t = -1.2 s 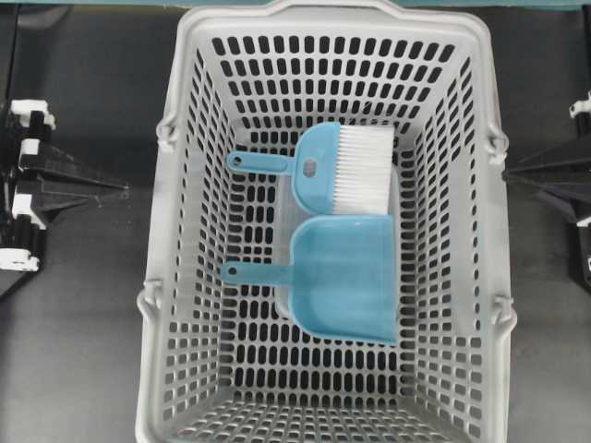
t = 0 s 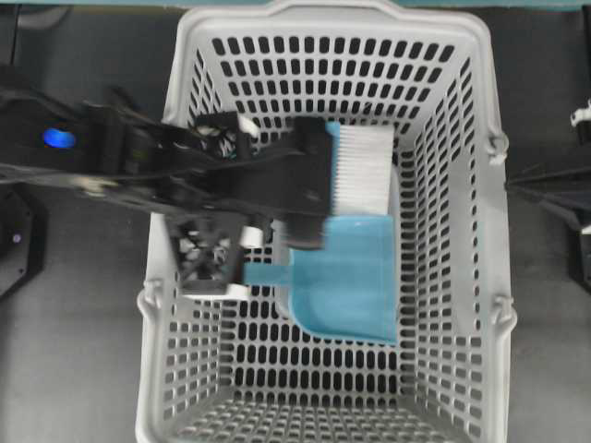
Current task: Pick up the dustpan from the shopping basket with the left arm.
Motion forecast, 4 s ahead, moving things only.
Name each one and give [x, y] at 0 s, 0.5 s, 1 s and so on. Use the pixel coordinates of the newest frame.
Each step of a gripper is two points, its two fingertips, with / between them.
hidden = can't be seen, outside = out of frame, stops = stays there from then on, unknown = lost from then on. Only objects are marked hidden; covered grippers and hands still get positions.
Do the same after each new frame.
blue dustpan: [331, 278] [331, 278] [331, 278] [339, 275] [346, 260] [351, 236] [354, 217] stops
left gripper: [242, 159]/[233, 256] [253, 201]/[247, 276] [265, 242]/[261, 297] [265, 257]/[263, 285] [262, 248]/[260, 267] [257, 223]/[256, 244] [253, 204]/[252, 226] stops

